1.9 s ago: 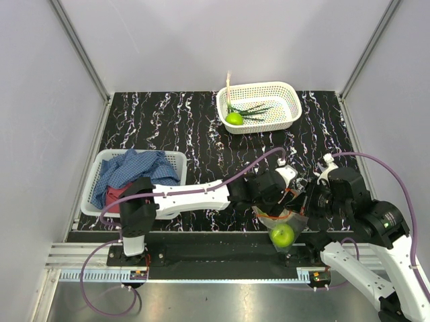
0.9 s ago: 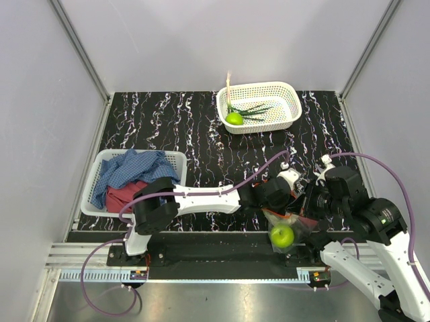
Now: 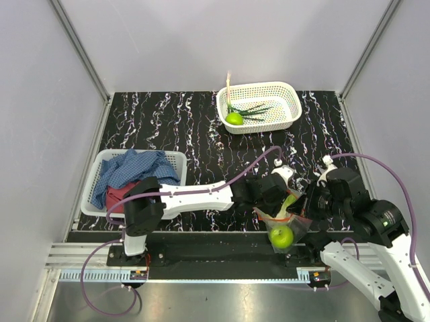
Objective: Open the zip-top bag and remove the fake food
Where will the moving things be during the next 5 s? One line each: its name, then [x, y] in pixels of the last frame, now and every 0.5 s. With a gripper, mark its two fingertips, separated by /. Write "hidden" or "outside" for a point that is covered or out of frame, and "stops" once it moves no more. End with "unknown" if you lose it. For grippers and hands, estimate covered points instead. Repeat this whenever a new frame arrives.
clear zip-top bag with orange seal: [282, 219] [279, 217] [279, 215] [279, 215] [279, 215] [282, 215] [282, 215] [278, 216] [277, 216] [276, 216] [275, 213]
fake cauliflower: [279, 208] [276, 208] [276, 205] [276, 204] [276, 204] [276, 203] [277, 204] [272, 207] [271, 210] [268, 185] [250, 127]
green apple: [282, 236] [280, 235] [279, 232] [275, 233] [275, 233] [277, 233] [277, 233] [272, 237] stops
red fake fruit: [302, 216] hidden hidden [299, 214] [299, 214] [303, 215] [303, 215] [297, 215] [296, 214] [291, 207] [291, 207]
robot's left gripper: [270, 203]/[279, 210] [269, 205]/[275, 209] [268, 198]/[275, 202] [268, 190]/[280, 198] [271, 194]/[280, 202] [274, 193]/[288, 205] [282, 200]/[282, 200] [277, 200]/[277, 200] [278, 201]/[278, 201] [271, 174]/[271, 174] [247, 117]/[247, 117]

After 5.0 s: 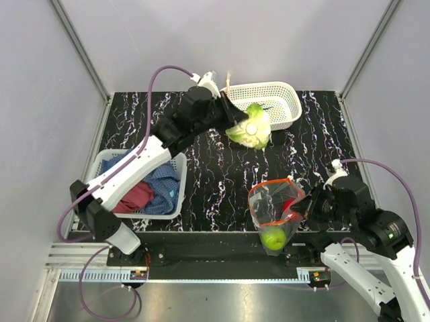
clear zip-top bag with orange seal: [275, 213] [275, 212] [269, 211] [268, 210] [268, 206] [267, 208] [265, 201] [254, 181] [254, 184] [257, 186] [265, 198]
fake cauliflower: [250, 127] [262, 105] [260, 100] [256, 107] [252, 105] stops
green apple: [273, 238] [273, 238] [270, 238] [268, 236] [271, 233] [272, 232] [268, 225] [256, 201] [253, 205] [254, 207] [263, 221]
red fake fruit: [291, 207] [291, 207] [282, 204] [281, 203] [282, 198] [280, 200] [276, 193] [264, 167] [267, 174] [271, 179] [283, 197]
robot's left gripper: [247, 117]/[247, 117] [256, 97]/[256, 97] [253, 94]/[253, 94] [246, 102]/[254, 96] [240, 103]/[254, 95] [260, 136]/[276, 139] [266, 193]/[274, 197] [253, 181]/[259, 183] [260, 186]/[265, 187] [257, 190]/[262, 191] [254, 196]/[261, 199]
robot's right gripper: [292, 207]/[292, 207] [291, 205]/[291, 205] [285, 202]/[285, 202] [284, 201]/[284, 201] [284, 197]/[284, 197] [281, 197]/[281, 197] [277, 193]/[277, 193] [268, 172]/[268, 172] [269, 184]/[269, 184] [270, 180]/[270, 180] [272, 181]/[272, 181]

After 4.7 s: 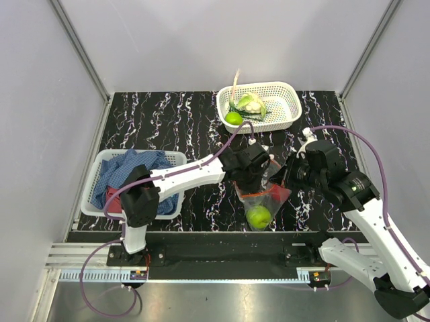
clear zip-top bag with orange seal: [261, 193] [267, 201] [273, 210] [277, 217] [269, 207] [248, 178] [249, 184] [251, 183] [252, 182] [253, 181] [255, 177]
green apple: [259, 217] [265, 225] [272, 234] [275, 240] [267, 226] [249, 195] [248, 198] [250, 196] [250, 195] [251, 193] [255, 186]
red fake fruit: [279, 193] [286, 200] [292, 207] [298, 214] [287, 200] [259, 164] [263, 169] stops
robot's left gripper: [253, 193]/[258, 194] [257, 203]/[264, 206] [261, 215]/[272, 223] [270, 227]/[284, 237] [260, 212]/[275, 220] [238, 186]/[254, 192] [240, 195]/[255, 202] [241, 191]/[260, 197] [243, 191]/[261, 195] [246, 188]/[260, 192] [247, 177]/[262, 181]
robot's right gripper: [271, 179]/[271, 179] [274, 182]/[274, 182] [277, 187]/[277, 187] [280, 195]/[280, 195] [274, 187]/[274, 187] [258, 167]/[258, 167] [261, 175]/[261, 175] [263, 177]/[263, 177] [263, 177]/[263, 177] [266, 181]/[266, 181] [273, 184]/[273, 184]

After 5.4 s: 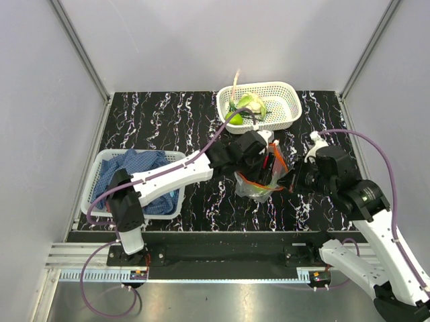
clear zip-top bag with orange seal: [261, 176] [260, 184] [255, 175] [262, 181] [261, 176] [260, 187] [259, 193] stops
green apple: [260, 184] [257, 194] [260, 172] [267, 183] [265, 170] [263, 180] [263, 189] [260, 192] [266, 195] stops
robot's left gripper: [254, 176]/[269, 181] [251, 186]/[266, 194] [252, 166]/[269, 167] [258, 177]/[274, 185] [255, 164]/[272, 168] [255, 179]/[270, 175] [255, 187]/[270, 185] [252, 189]/[269, 192] [258, 187]/[277, 196] [258, 189]/[276, 198] [260, 190]/[274, 197]
robot's right gripper: [279, 181]/[279, 181] [280, 179]/[280, 179] [278, 182]/[278, 182] [284, 176]/[284, 176] [287, 179]/[287, 179] [290, 183]/[290, 183] [283, 195]/[283, 195] [280, 197]/[280, 197] stops

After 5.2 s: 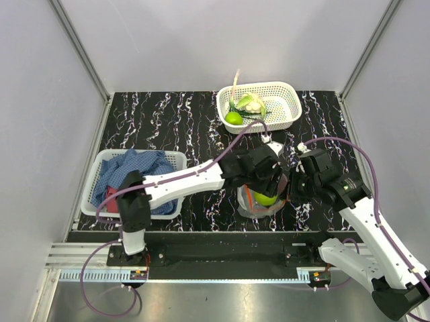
clear zip-top bag with orange seal: [261, 194] [261, 195] [263, 196] [270, 201] [278, 205] [277, 204] [268, 197] [245, 185] [245, 184] [245, 186] [244, 188]
green apple: [265, 195] [270, 160] [270, 128] [265, 122] [259, 116] [257, 115] [259, 119] stops
red fake fruit: hidden hidden [252, 191] [266, 197] [280, 203] [285, 204] [281, 199] [241, 175] [242, 180] hidden hidden
robot's left gripper: [261, 186]/[275, 193] [268, 166]/[282, 171] [263, 121]/[274, 119] [261, 101]/[273, 98] [250, 112]/[262, 110] [245, 113]/[262, 110] [241, 111]/[256, 110] [258, 169]/[262, 170] [250, 182]/[251, 182] [253, 185]/[255, 185] [246, 192]/[250, 192]
robot's right gripper: [281, 197]/[281, 197] [285, 195]/[285, 195] [286, 195]/[286, 195] [291, 199]/[291, 199] [294, 201]/[294, 201] [293, 200]/[293, 200] [275, 185]/[275, 185] [264, 180]/[264, 180] [260, 181]/[260, 181] [259, 181]/[259, 181] [262, 184]/[262, 184]

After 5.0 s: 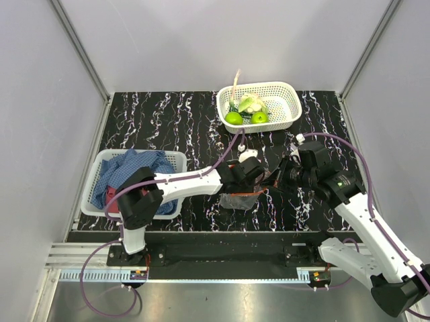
clear zip-top bag with orange seal: [244, 188] [244, 188] [243, 187] [245, 187] [257, 189] [262, 189] [275, 198] [279, 202] [266, 195] [249, 187] [242, 188]
red fake fruit: hidden hidden hidden hidden hidden [260, 182] [286, 195] [293, 201] [275, 192] [253, 183] [244, 183]
dark purple fake fruit: hidden hidden hidden hidden [265, 192] [266, 143] [257, 101] [246, 109] [246, 114] stops
robot's left gripper: [246, 192]/[250, 192] [242, 188]/[253, 191] [237, 189]/[250, 194] [242, 191]/[248, 193] [260, 191]/[266, 193] [263, 143]/[266, 144] [252, 101]/[257, 100] [240, 111]/[249, 109] [232, 110]/[246, 108] [241, 139]/[250, 140] [248, 180]/[250, 180]
robot's right gripper: [262, 184]/[262, 184] [263, 186]/[263, 186] [264, 187]/[264, 187] [265, 188]/[265, 188] [280, 188]/[280, 188] [284, 190]/[284, 190] [286, 185]/[286, 185] [286, 186]/[286, 186] [280, 186]/[280, 186] [262, 176]/[262, 176] [256, 179]/[256, 179]

